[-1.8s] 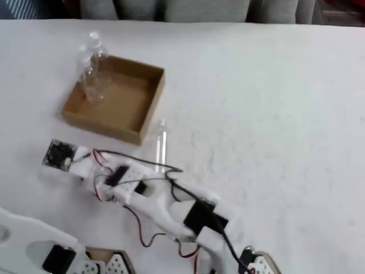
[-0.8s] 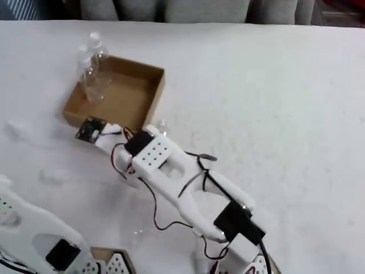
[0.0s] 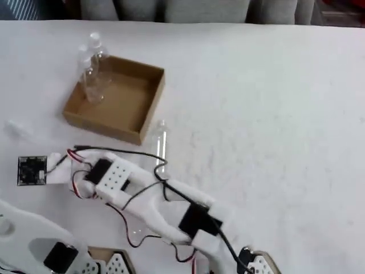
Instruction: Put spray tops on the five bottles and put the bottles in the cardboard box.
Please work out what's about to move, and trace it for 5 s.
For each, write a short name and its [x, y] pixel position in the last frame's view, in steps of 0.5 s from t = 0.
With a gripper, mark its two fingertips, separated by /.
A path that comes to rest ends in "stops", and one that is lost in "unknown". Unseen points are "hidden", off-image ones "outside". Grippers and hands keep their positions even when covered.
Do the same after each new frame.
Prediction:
white spray top: hidden hidden hidden hidden hidden hidden hidden hidden [215, 83] [179, 39] [149, 21]
clear plastic bottle: hidden hidden hidden hidden hidden hidden [35, 84] [100, 108] [138, 124] [138, 130] [137, 132]
left gripper: outside outside outside outside outside outside [23, 79]/[54, 74] [91, 100]/[123, 105] [130, 114]/[164, 125] [128, 120]/[163, 126] [127, 122]/[163, 126]
right gripper: [71, 188]/[71, 168] [60, 188]/[60, 168] [55, 188]/[55, 168] [54, 186]/[55, 170] [54, 183]/[55, 171] [92, 147]/[97, 134] [157, 123]/[173, 110] [196, 110]/[213, 97] [203, 83]/[223, 71] [162, 36]/[188, 24] [130, 14]/[158, 3]

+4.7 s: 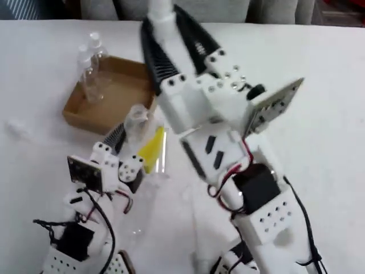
white spray top: [165, 22] [138, 20] [123, 22] [124, 56] [126, 81] [133, 100] [137, 107] [137, 106] [137, 105] [108, 99] [76, 71]
clear plastic bottle: [137, 132] [137, 132] [137, 132] [137, 132] [137, 132] [137, 132] [138, 133] [138, 134] [138, 135] [116, 124] [88, 96]
left gripper: [127, 122]/[163, 126] [127, 122]/[163, 126] [127, 122]/[163, 126] [127, 122]/[163, 126] [127, 123]/[163, 127] [127, 123]/[163, 127] [127, 123]/[163, 128] [127, 123]/[163, 128] [128, 123]/[163, 128] [101, 115]/[139, 114] [72, 88]/[107, 85]
right gripper: [145, 17]/[174, 5] [120, 12]/[147, 1] [107, 14]/[132, 3] [109, 54]/[131, 41] [113, 83]/[133, 71] [116, 95]/[149, 75] [120, 104]/[155, 83] [126, 114]/[148, 101] [132, 125]/[142, 118] [158, 135]/[163, 133] [176, 145]/[180, 143]

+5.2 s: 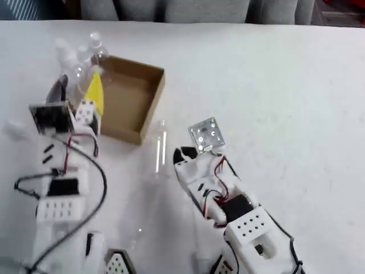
white spray top: [67, 56] [73, 55] [72, 56] [73, 62] [75, 66] [78, 69] [81, 69] [84, 69] [88, 69] [92, 69] [91, 71]
clear plastic bottle: [79, 83] [82, 83] [82, 83] [83, 86] [84, 90] [85, 93] [87, 95] [88, 95] [91, 94] stops
left gripper: [65, 75]/[97, 71] [70, 75]/[98, 73] [69, 73]/[95, 70] [69, 77]/[95, 74] [70, 81]/[97, 78] [72, 84]/[100, 83] [76, 82]/[104, 87] [77, 81]/[107, 87] [75, 85]/[108, 88] [73, 89]/[109, 88] [71, 93]/[109, 90]

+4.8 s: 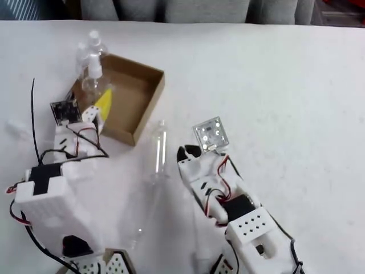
white spray top: [95, 68] [85, 74] [75, 79] [72, 78] [71, 75] [70, 77] stops
clear plastic bottle: [95, 94] [91, 97] [87, 101] [83, 101] stops
left gripper: [72, 91]/[110, 88] [69, 95]/[107, 92] [66, 98]/[103, 95] [64, 101]/[102, 97] [62, 104]/[99, 98] [47, 109]/[79, 104] [9, 115]/[38, 113] [2, 124]/[33, 122] [5, 132]/[32, 125] [7, 136]/[31, 125] [9, 136]/[31, 127]

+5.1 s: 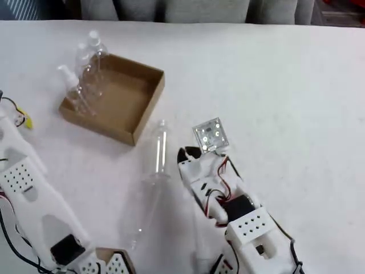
white spray top: hidden hidden hidden hidden hidden hidden hidden hidden hidden [50, 74] [64, 65]
clear plastic bottle: [139, 214] [139, 214] [139, 214] [139, 214] hidden hidden hidden hidden hidden [167, 126] [157, 142]
left gripper: [10, 136]/[31, 128] [13, 135]/[21, 127] outside outside outside outside outside outside [0, 87]/[2, 83] [23, 77]/[36, 72] [51, 63]/[73, 56]
right gripper: [181, 148]/[185, 147] [191, 154]/[197, 153] [186, 188]/[179, 182] [181, 223]/[160, 210] [159, 223]/[131, 212] [152, 219]/[124, 211] [147, 210]/[129, 195] [140, 199]/[136, 175] [137, 167]/[151, 145] [144, 134]/[170, 124] [136, 139]/[162, 126]

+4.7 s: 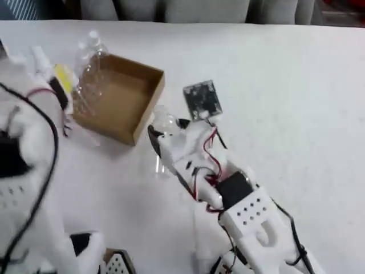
white spray top: [50, 74] [73, 60] [80, 57] [96, 64] [100, 83] [117, 103] [117, 113] [124, 119] [134, 124] [154, 97] [148, 64]
clear plastic bottle: [167, 126] [151, 152] [146, 158] [146, 158] [146, 158] [146, 159] [146, 160] [150, 157] [155, 154] [164, 129] [152, 95]
left gripper: [38, 71]/[58, 64] [59, 58]/[83, 50] [66, 53]/[92, 51] [84, 64]/[108, 63] [90, 86]/[112, 82] [107, 105]/[128, 105] [106, 114]/[127, 114] [90, 121]/[116, 120] [71, 127]/[102, 125] [60, 143]/[75, 140] [59, 157]/[64, 155]
right gripper: [149, 126]/[177, 119] [127, 148]/[152, 131] [121, 155]/[145, 137] [121, 155]/[145, 137] [121, 155]/[144, 137] [120, 157]/[144, 139] [120, 157]/[143, 139] [124, 153]/[147, 135] [128, 147]/[153, 130] [140, 117]/[167, 105] [132, 83]/[160, 75]

